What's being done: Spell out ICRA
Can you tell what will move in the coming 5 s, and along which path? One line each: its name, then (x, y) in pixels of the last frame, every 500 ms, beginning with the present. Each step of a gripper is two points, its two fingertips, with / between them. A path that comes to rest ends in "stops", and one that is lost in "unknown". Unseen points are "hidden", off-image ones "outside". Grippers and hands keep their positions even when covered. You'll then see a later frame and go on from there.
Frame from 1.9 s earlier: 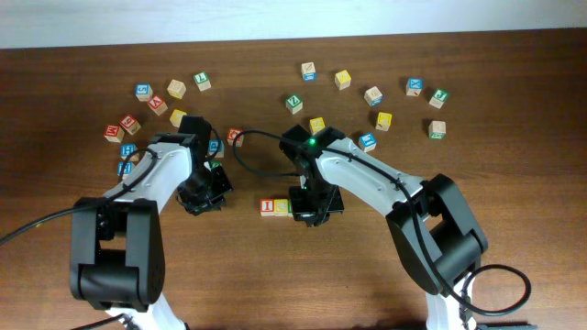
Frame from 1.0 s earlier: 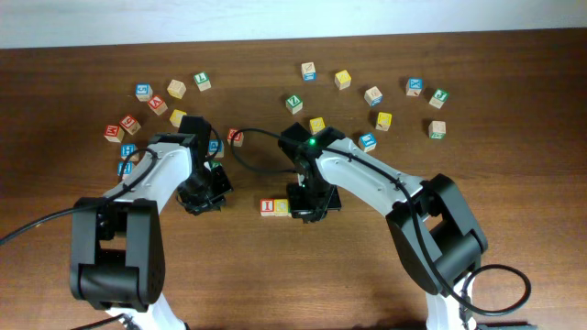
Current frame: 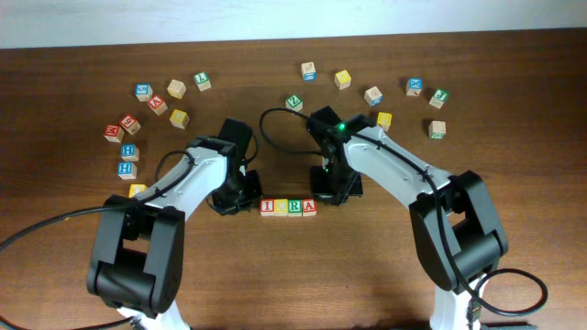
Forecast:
robot's left gripper: (249, 208)/(249, 208) (252, 208)/(252, 208) (253, 210)/(253, 210) (252, 210)/(253, 210) (245, 211)/(252, 209) (236, 217)/(242, 215) (180, 195)/(213, 184) (160, 225)/(208, 208) stops
robot's right gripper: (327, 203)/(327, 203) (316, 209)/(316, 209) (315, 210)/(315, 210) (314, 209)/(315, 209) (313, 209)/(320, 209) (326, 203)/(337, 204) (366, 186)/(393, 186) (364, 189)/(412, 192) (361, 181)/(409, 184) stops

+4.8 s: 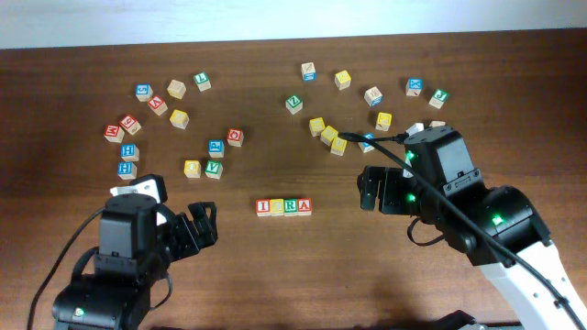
robot's right gripper: (361, 181)/(409, 184) (361, 181)/(409, 184) (361, 181)/(409, 184) (361, 181)/(409, 184) (370, 161)/(422, 159) (393, 157)/(443, 155) (422, 184)/(471, 186) (415, 198)/(463, 195) (419, 191)/(468, 187) (416, 190)/(466, 186) (407, 200)/(454, 196)

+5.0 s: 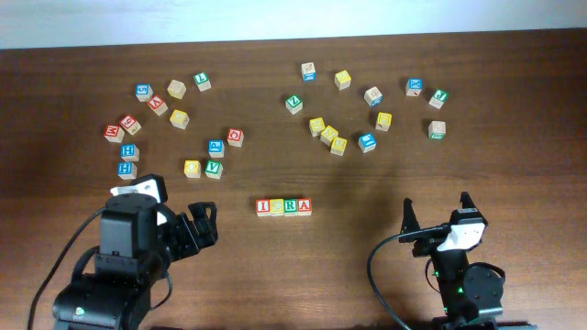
robot's left gripper: (160, 225)/(208, 208) (160, 225)/(208, 208) (160, 225)/(208, 208) (160, 225)/(208, 208) (160, 225)/(208, 208) (159, 227)/(207, 210) (157, 204)/(209, 211) (153, 203)/(204, 207) (147, 209)/(196, 207) stops

